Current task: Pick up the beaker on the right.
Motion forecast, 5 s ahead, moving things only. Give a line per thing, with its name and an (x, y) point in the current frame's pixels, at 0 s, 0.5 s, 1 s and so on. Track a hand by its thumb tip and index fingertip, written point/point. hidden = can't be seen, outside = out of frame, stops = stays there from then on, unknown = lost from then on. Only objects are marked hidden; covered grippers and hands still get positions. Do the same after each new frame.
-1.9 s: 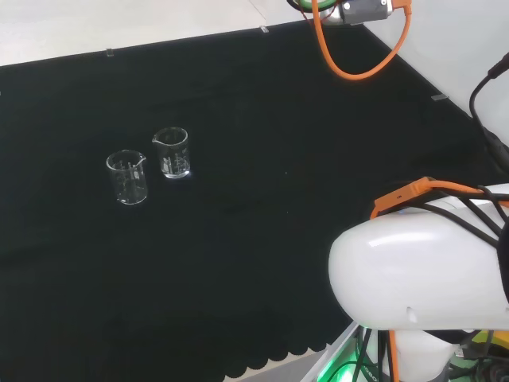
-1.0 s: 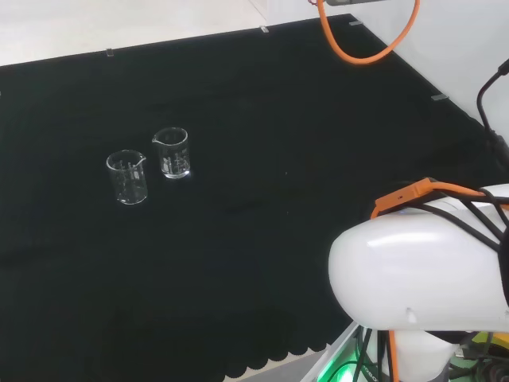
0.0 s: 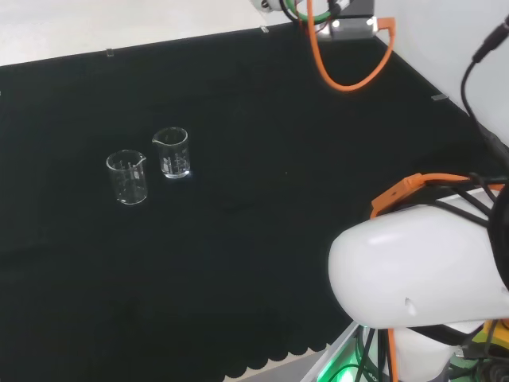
white and black robot hand: outside (242, 24)/(254, 0) (231, 37)/(240, 12) (221, 54)/(231, 28) (217, 70)/(222, 38) (210, 99)/(207, 63) (212, 109)/(200, 73) (204, 127)/(198, 91) (192, 137)/(188, 103) (198, 138)/(192, 103) (195, 141)/(188, 107)

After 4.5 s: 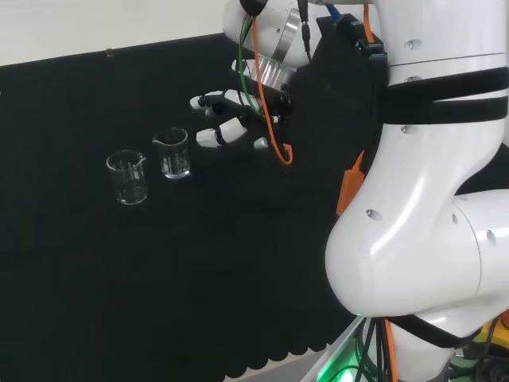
white and black robot hand: (198, 138)/(192, 103) (195, 141)/(188, 107) (191, 144)/(184, 110) (188, 147)/(180, 113) (183, 150)/(175, 116) (178, 152)/(170, 118) (173, 154)/(165, 121) (170, 156)/(163, 123) (167, 157)/(161, 124) (166, 157)/(160, 125) (164, 160)/(157, 128)

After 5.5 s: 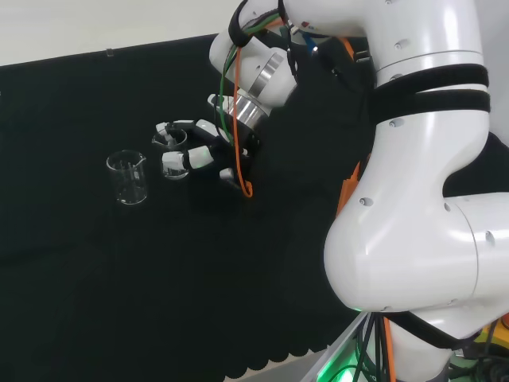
clear glass beaker with liquid: (172, 154) (171, 154) (171, 154) (171, 152) (170, 151) (173, 146) (176, 141) (174, 139) (176, 138) (178, 136) (180, 135)
white and black robot hand: (164, 160)/(159, 131) (162, 160)/(158, 132) (161, 160)/(158, 133) (161, 159)/(158, 133) (160, 158)/(158, 134) (164, 154)/(161, 129) (167, 149)/(162, 124) (164, 148)/(159, 123) (165, 148)/(160, 122) (168, 147)/(162, 120) (170, 145)/(163, 119)

